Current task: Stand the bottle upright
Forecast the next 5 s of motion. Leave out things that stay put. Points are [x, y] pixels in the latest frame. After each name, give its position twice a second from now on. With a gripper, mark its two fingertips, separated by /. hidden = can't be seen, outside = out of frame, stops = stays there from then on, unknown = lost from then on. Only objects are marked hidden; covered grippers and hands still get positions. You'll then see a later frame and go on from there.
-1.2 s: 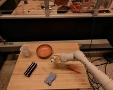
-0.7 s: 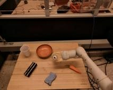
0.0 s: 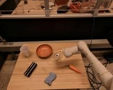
clear plastic bottle with white cap: [57, 57] [57, 59] [58, 61] [58, 63] [58, 63] stops
robot's right gripper: [56, 57]/[56, 57] [57, 59]/[57, 59] [58, 62]/[57, 61] [58, 63]/[58, 62] [58, 63]/[58, 62] [57, 63]/[57, 62] [56, 62]/[56, 62] [56, 62]/[56, 61] [56, 62]/[56, 61] [57, 63]/[57, 63] [57, 63]/[57, 62]

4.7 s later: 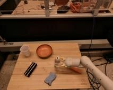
clear plastic bottle with white cap: [57, 63] [57, 64] [58, 64] [58, 65] [58, 65] [58, 66] stops
robot's right gripper: [57, 62]/[57, 62] [57, 64]/[57, 63] [57, 64]/[57, 63] [57, 64]/[58, 62] [58, 64]/[58, 63] [58, 65]/[58, 63] [58, 65]/[58, 64] [58, 65]/[59, 64] [58, 67]/[59, 62] [58, 68]/[59, 61] [58, 69]/[60, 60]

